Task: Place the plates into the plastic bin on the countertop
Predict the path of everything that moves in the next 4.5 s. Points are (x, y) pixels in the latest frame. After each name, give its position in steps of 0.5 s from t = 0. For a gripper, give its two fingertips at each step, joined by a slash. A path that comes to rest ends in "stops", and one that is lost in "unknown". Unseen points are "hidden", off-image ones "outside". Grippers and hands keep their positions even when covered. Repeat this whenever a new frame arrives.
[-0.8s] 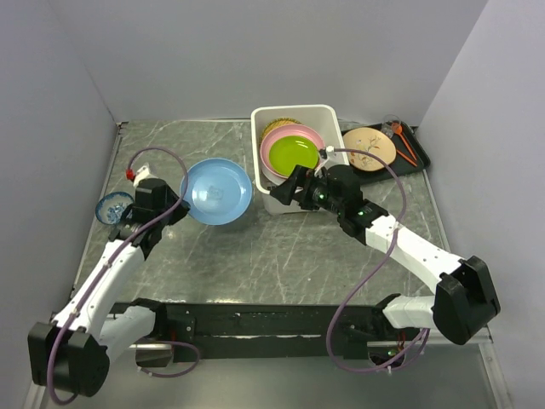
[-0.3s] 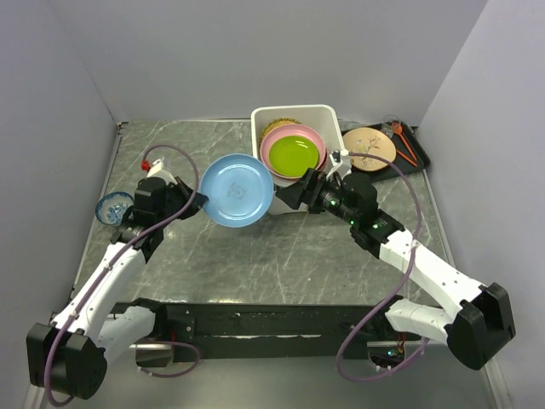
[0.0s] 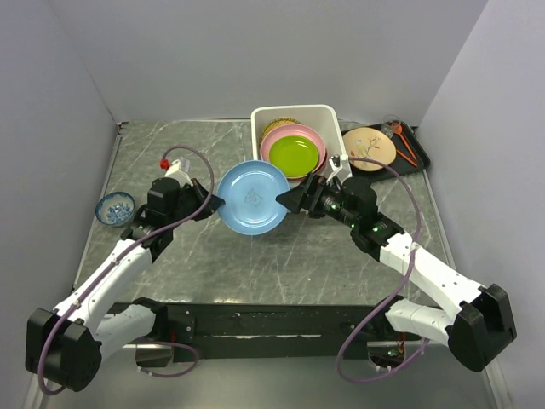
light blue plate: (253, 197) (251, 196) (254, 196) (265, 197) (265, 191) (282, 148) (290, 141) (293, 146) (298, 155) (296, 156)
robot's left gripper: (222, 200)/(222, 200) (220, 199)/(221, 199) (221, 198)/(222, 198) (220, 199)/(240, 194) (214, 194)/(234, 190) (206, 198)/(228, 195) (212, 202)/(233, 198) (210, 202)/(232, 198) (209, 203)/(231, 198) (206, 204)/(229, 199)
robot's right gripper: (277, 197)/(295, 200) (264, 206)/(279, 209) (270, 206)/(272, 206) (282, 207)/(285, 207) (279, 206)/(283, 207) (294, 155)/(297, 156) (302, 153)/(305, 155) (301, 155)/(311, 161) (316, 140)/(339, 152) (334, 149)/(359, 160)

